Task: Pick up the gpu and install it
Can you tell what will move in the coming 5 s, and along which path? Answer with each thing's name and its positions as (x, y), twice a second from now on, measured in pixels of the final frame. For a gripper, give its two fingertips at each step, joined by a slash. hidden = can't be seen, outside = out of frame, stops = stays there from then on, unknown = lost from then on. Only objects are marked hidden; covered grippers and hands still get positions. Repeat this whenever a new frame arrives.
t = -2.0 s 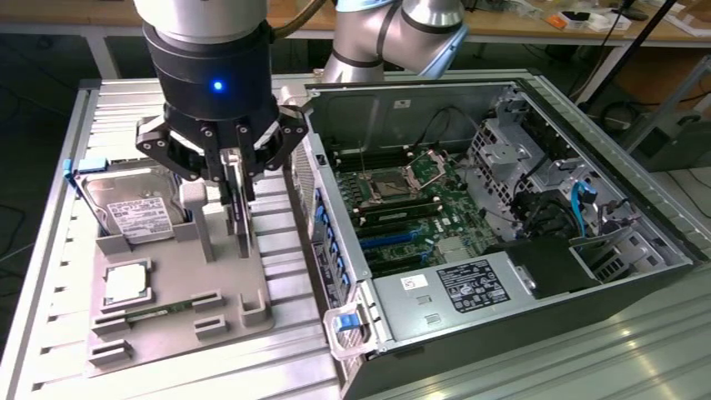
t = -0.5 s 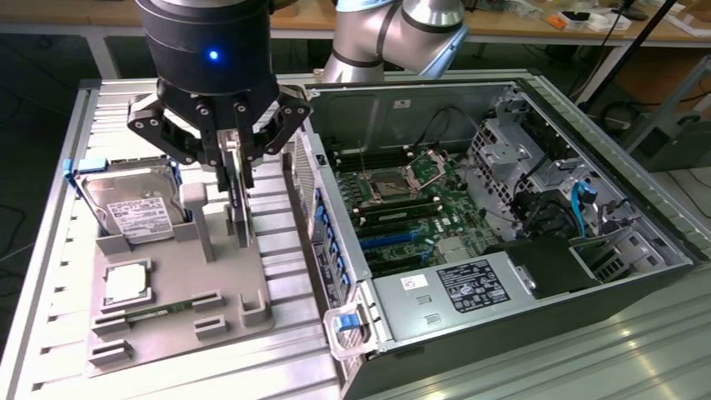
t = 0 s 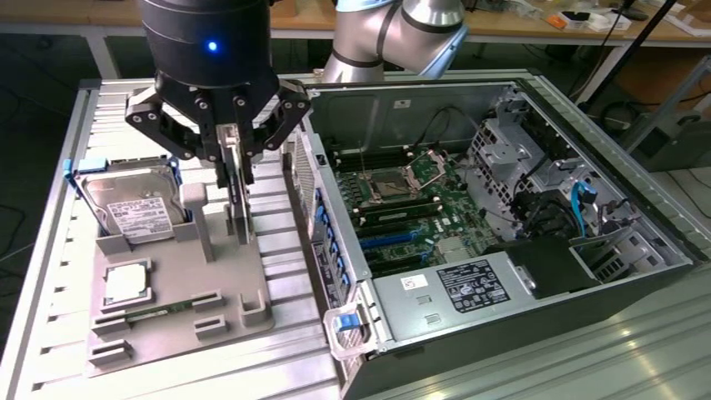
green graphics card with black cooler: (234, 181) (232, 165) (231, 153) (230, 143) (239, 143) (260, 141) (288, 139) (314, 137) (338, 135) (369, 133) (399, 130)
gripper: (245, 176)/(227, 178) (244, 161)/(224, 163) (242, 145)/(221, 147) (242, 140)/(221, 142) (252, 139)/(231, 141) (270, 138)/(251, 140) (293, 136)/(273, 138) (321, 134)/(303, 136) (348, 132)/(330, 133) (380, 129)/(364, 131) (410, 127)/(395, 128)

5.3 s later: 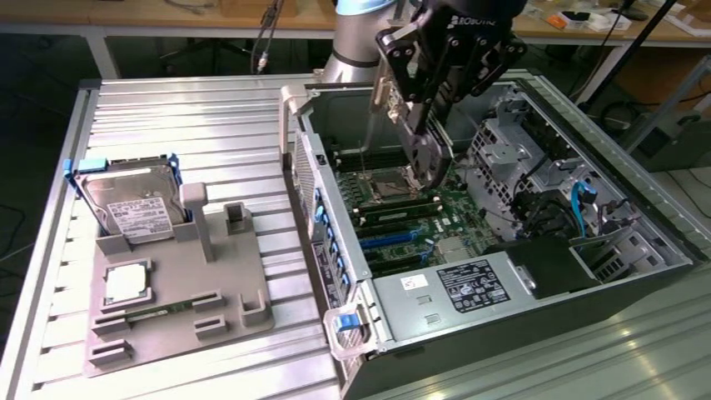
green graphics card with black cooler: (417, 128) (437, 126) (457, 124) (477, 122) (475, 122) (474, 121) (473, 121) (471, 120) stops
gripper: (429, 125)/(414, 127) (444, 124)/(430, 126) (491, 121)/(477, 122) (498, 120)/(485, 121) (496, 119)/(484, 122) stops

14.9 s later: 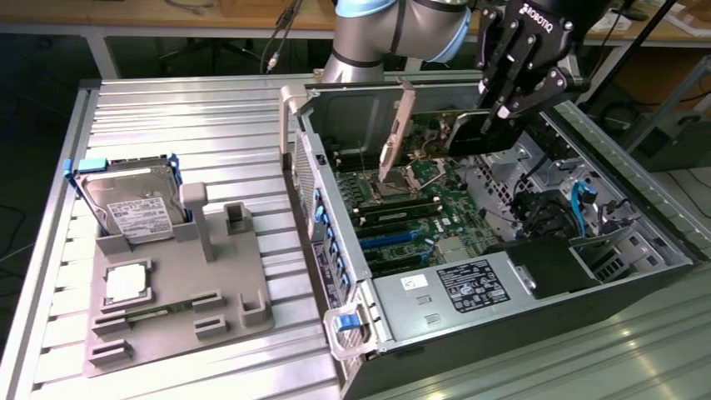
green graphics card with black cooler: (452, 134) (452, 134) (451, 134) (451, 134) (451, 134) (450, 134) (447, 130) (444, 126) (441, 122) stops
gripper: (480, 117)/(488, 128) (480, 117)/(488, 128) (480, 118)/(487, 129) (480, 118)/(487, 129) (480, 118)/(487, 129) (479, 119)/(487, 129) (477, 117)/(484, 127) (472, 111)/(479, 121) (466, 106)/(473, 116) (463, 103)/(469, 112) (462, 103)/(469, 112)

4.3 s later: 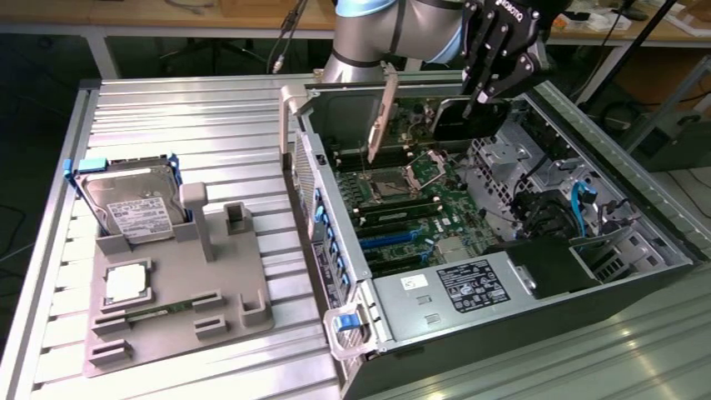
green graphics card with black cooler: (439, 120) (438, 120) (437, 119) (436, 120) (434, 127) (431, 133) (428, 139) (426, 144) (423, 147) stops
gripper: (464, 103)/(470, 113) (462, 102)/(469, 112) (462, 103)/(468, 112) (462, 103)/(468, 113) (460, 107)/(466, 117) (456, 117)/(462, 126) (453, 123)/(459, 133) (451, 128)/(456, 138) (448, 132)/(454, 142) stops

